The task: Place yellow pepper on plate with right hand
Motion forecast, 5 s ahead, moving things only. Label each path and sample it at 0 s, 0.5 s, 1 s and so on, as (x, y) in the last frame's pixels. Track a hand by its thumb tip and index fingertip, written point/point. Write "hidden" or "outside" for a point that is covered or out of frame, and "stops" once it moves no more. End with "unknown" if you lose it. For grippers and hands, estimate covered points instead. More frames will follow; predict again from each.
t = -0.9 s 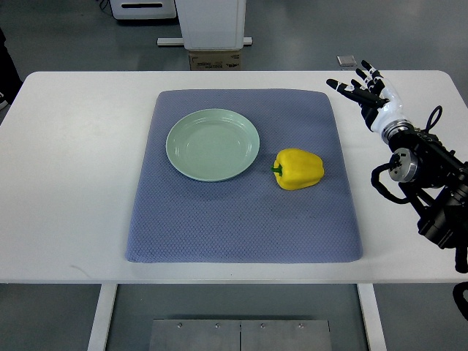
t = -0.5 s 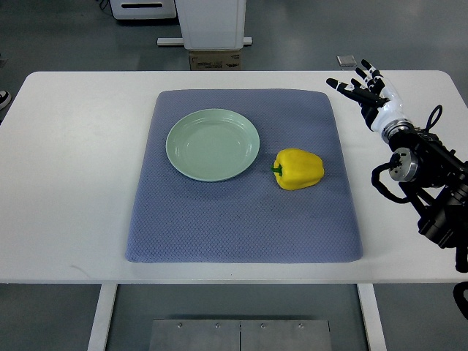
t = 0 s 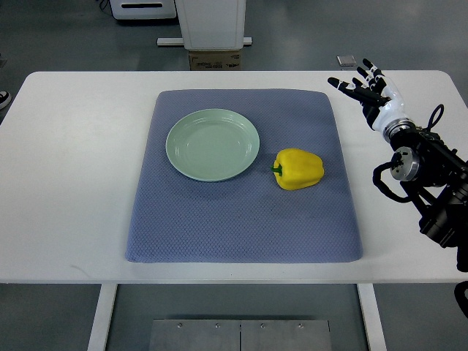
black and white robot hand: (329, 80)/(364, 60) (331, 75)/(367, 54) (333, 75)/(369, 53) (329, 74)/(363, 46) (324, 88)/(344, 33) (305, 132)/(300, 69) (294, 167)/(271, 101) (294, 183)/(266, 121) (288, 192)/(261, 131) (289, 193)/(263, 136) (287, 189)/(268, 148)

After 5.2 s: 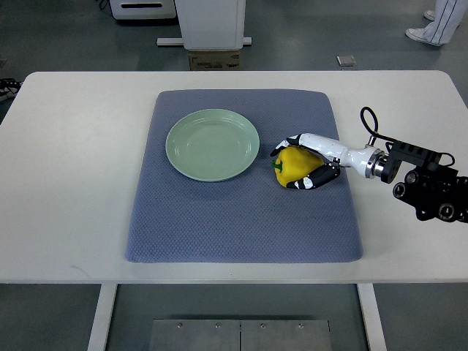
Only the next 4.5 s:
yellow bell pepper: (298, 167) (280, 139) (237, 114) (228, 117) (224, 129) (219, 143) (214, 156) (217, 157) stops
black and white robot hand: (287, 186)/(271, 154) (267, 158)/(253, 126) (222, 134)/(210, 100) (213, 136)/(201, 104) (209, 148)/(197, 117) (208, 160)/(194, 120) (212, 161)/(196, 94) (216, 134)/(213, 68) (256, 105)/(272, 53) (289, 87)/(319, 47)

